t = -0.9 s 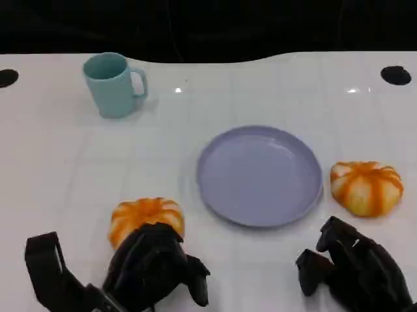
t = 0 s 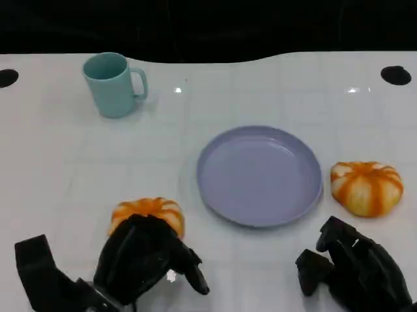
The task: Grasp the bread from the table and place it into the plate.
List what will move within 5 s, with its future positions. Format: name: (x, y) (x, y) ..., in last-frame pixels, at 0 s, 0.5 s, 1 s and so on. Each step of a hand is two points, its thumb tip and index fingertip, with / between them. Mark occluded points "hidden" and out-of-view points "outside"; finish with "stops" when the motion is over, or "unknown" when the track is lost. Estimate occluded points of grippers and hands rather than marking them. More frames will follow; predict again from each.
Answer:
orange-striped bread roll: (147, 228) (147, 228) (147, 228) (147, 228) (145, 227) (141, 225) (137, 222) (142, 213) (182, 176) (222, 138) (249, 153)
left black robot hand: (205, 291)/(176, 238) (177, 264)/(185, 237) (165, 272)/(189, 196) (161, 275)/(186, 192) (156, 270)/(177, 199) (153, 259)/(169, 203) (151, 245)/(162, 206) (157, 226)/(165, 200) (196, 186)/(202, 162) (235, 146)/(240, 124) (269, 159)/(267, 138)

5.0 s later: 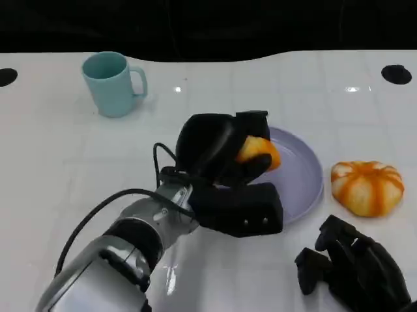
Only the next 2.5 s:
orange-striped bread roll: (249, 153) (256, 181) (242, 190) stops
left black robot hand: (269, 159)/(267, 138) (251, 194)/(270, 132) (251, 190)/(262, 138) (226, 193)/(228, 177) (203, 259)/(186, 202) (204, 292)/(185, 230)

